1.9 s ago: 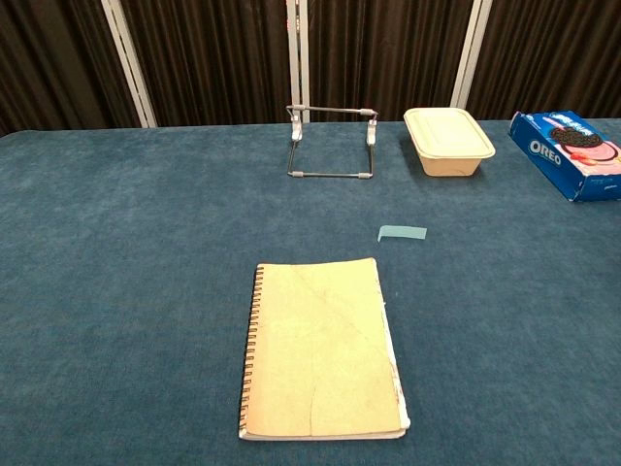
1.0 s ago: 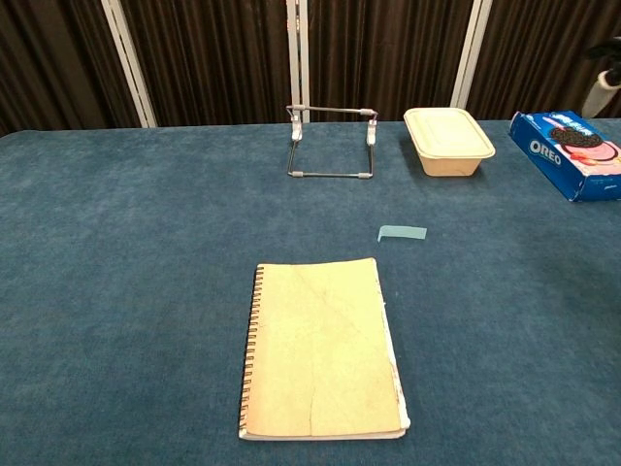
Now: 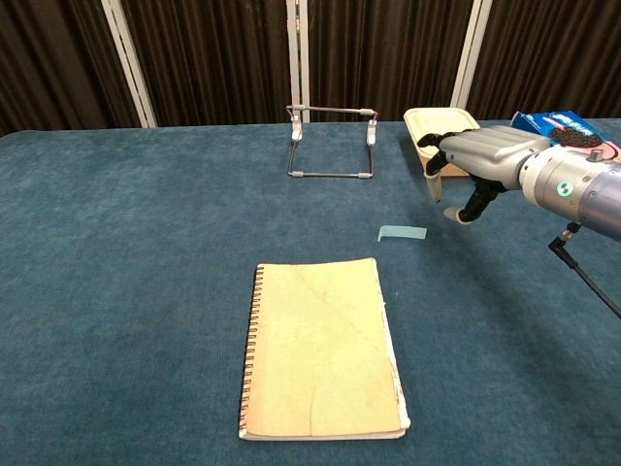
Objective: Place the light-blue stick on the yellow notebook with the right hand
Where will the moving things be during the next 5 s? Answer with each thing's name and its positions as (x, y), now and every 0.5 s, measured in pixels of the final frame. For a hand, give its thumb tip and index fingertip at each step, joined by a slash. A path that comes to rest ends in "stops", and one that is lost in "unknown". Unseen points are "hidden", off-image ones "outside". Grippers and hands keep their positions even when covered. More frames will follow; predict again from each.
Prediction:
light-blue sticky note strip: (402, 232) (402, 232) (402, 235) (376, 230) (344, 281) (332, 304) (327, 314) stops
right robot hand: (444, 212)/(437, 201) (426, 233)/(420, 223) (418, 232)/(420, 229) (391, 222)/(392, 220) (363, 267)/(355, 256) (371, 299)/(313, 244) (416, 264)/(329, 177) outside outside outside outside
left robot hand: outside outside outside outside outside outside outside (62, 186)/(133, 174) (153, 225)/(208, 233) (255, 275)/(292, 297) (291, 302)/(324, 325)

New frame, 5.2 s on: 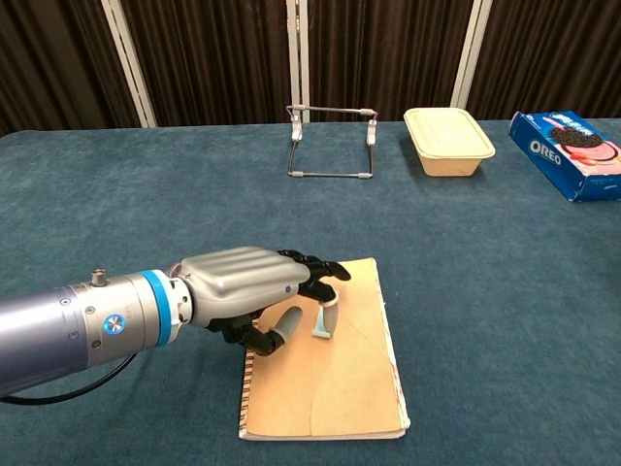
light-blue sticky note strip: (326, 314) (324, 317) (324, 319) (323, 321) (323, 323) (317, 328) (310, 322) (307, 326) (311, 332) stops
left robot hand: (298, 309)/(330, 332) (297, 315)/(328, 339) (292, 316)/(322, 340) (286, 322)/(313, 347) (283, 321)/(310, 345) (284, 332)/(309, 357) (283, 321)/(309, 347) (286, 322)/(311, 348) (289, 332)/(313, 357) (297, 331)/(319, 357) (301, 332)/(324, 357)

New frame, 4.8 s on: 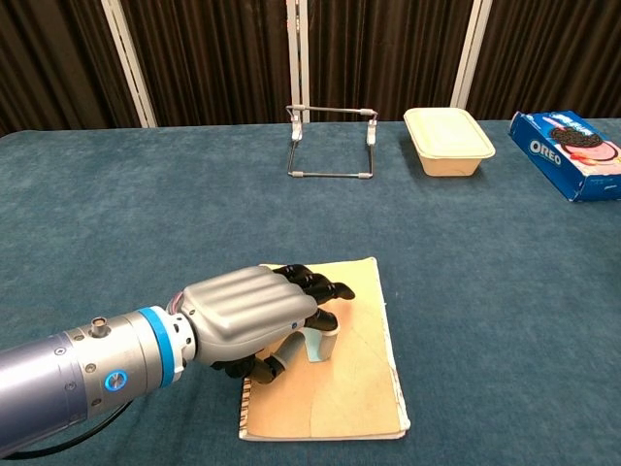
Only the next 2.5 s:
left robot hand: (301, 333)/(324, 358) (301, 331)/(324, 355) (297, 332)/(321, 357) (296, 324)/(321, 348) (258, 239)/(305, 228) (50, 117)/(74, 88)

